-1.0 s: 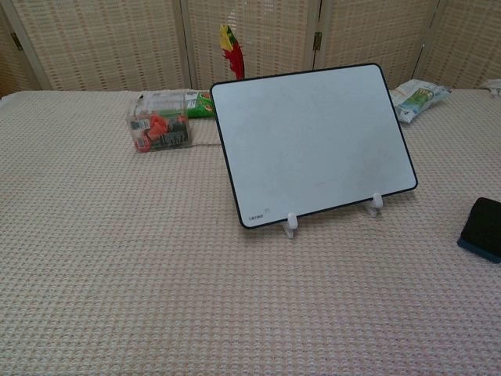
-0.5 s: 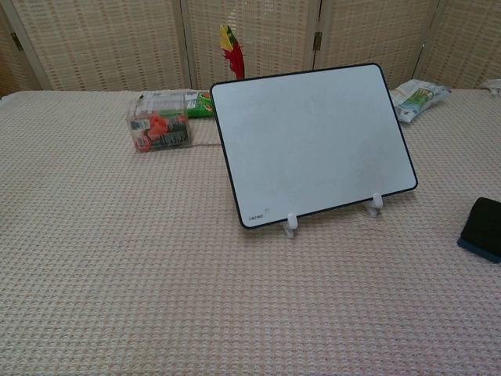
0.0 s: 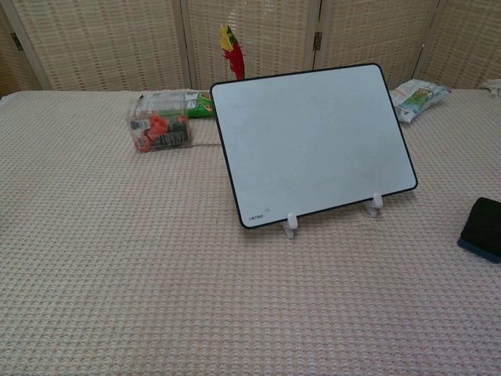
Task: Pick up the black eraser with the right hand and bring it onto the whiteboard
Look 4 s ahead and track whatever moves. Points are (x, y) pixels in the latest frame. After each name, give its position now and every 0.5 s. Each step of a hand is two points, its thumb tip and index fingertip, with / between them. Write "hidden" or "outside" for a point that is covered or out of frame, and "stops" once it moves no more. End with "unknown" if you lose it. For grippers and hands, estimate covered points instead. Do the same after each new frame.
black eraser: (485, 230) (485, 230) (485, 230) (484, 228) (476, 217) (429, 183) (341, 141) (329, 128) (326, 132)
right robot hand: outside (499, 235)/(482, 199) (499, 237)/(462, 201) (499, 237)/(461, 209) (497, 225)/(457, 196) (449, 192)/(415, 158) (359, 149)/(331, 113) (345, 135)/(322, 101) (343, 141)/(304, 80)

